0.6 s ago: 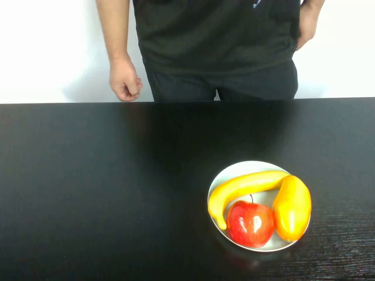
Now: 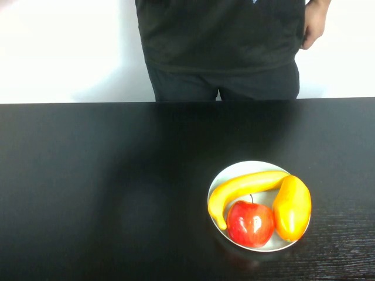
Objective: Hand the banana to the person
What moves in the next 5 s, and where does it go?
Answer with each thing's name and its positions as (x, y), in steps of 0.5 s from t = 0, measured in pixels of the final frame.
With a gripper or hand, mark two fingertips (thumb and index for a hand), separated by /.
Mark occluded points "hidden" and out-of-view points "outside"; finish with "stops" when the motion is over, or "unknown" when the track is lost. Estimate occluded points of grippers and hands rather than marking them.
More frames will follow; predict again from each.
hand on the left: outside outside outside (112, 72)/(109, 81) (114, 72)/(114, 79) (121, 78)/(124, 84) (123, 88)/(126, 94) (128, 87)/(130, 93) (132, 89)/(135, 95) (138, 93)/(141, 98) (140, 86)/(142, 91)
hand on the right: (305, 48)/(303, 43) (304, 47)/(304, 42) (304, 46)/(304, 40) (309, 45)/(307, 39) (315, 40)/(307, 33) (315, 44)/(306, 46) (298, 53)/(305, 54) (297, 54)/(304, 54) (296, 57)/(303, 57) stops
robot's right gripper: outside outside outside outside outside outside (292, 165)/(296, 154) (260, 169)/(259, 147) (261, 179)/(258, 157) (259, 187)/(256, 166) (261, 184)/(260, 177)

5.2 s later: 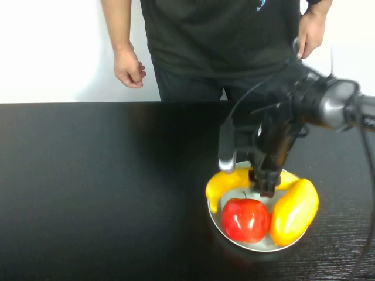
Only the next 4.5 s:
yellow banana: (247, 180) (300, 100) (277, 52) (238, 78) (214, 98) (211, 99) (208, 98) (207, 97) (206, 95) (204, 95)
red apple: (246, 220) (233, 210) (243, 218) (252, 223) (258, 225) stops
yellow-orange mango: (294, 212) (281, 201) (293, 201) stops
hand on the left: (138, 81)/(140, 87) (130, 123)/(178, 146) (173, 129)/(231, 150) (162, 107)/(223, 142) (171, 95)/(209, 133) (191, 91)/(200, 110) (193, 87)/(199, 96) (192, 85)/(198, 95) (190, 84)/(197, 93) (187, 84)/(196, 93)
hand on the right: (299, 57)/(305, 57) (301, 55)/(305, 56) outside outside (302, 48)/(306, 51) (301, 48)/(307, 51) (300, 48)/(306, 51) (302, 46)/(307, 49) (303, 45)/(306, 51) (302, 47)/(304, 54)
robot's right gripper: (267, 172)/(267, 172) (347, 97)/(347, 97) (336, 56)/(336, 55) (260, 80)/(260, 80) (257, 94)/(268, 61) (335, 25)/(338, 22) outside outside outside outside

